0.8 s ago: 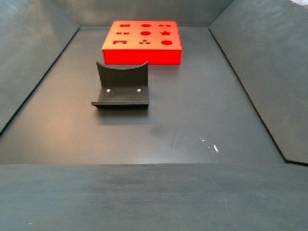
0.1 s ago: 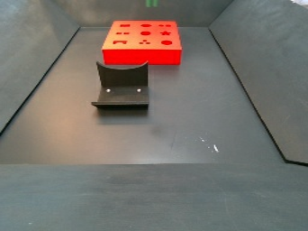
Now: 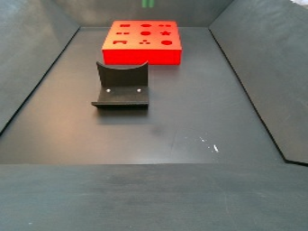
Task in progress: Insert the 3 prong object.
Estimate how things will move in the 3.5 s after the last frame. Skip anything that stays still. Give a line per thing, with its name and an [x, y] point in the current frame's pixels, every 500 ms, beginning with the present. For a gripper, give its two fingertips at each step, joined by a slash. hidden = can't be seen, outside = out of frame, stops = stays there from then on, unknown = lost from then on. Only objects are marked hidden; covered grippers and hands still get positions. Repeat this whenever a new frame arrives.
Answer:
green three-prong peg: [148, 3] [143, 11] [138, 17] [140, 19] [144, 21] [143, 21] [147, 20] [144, 24]
robot gripper: outside outside outside outside outside outside [140, 3]/[156, 6] [137, 18]/[153, 20]

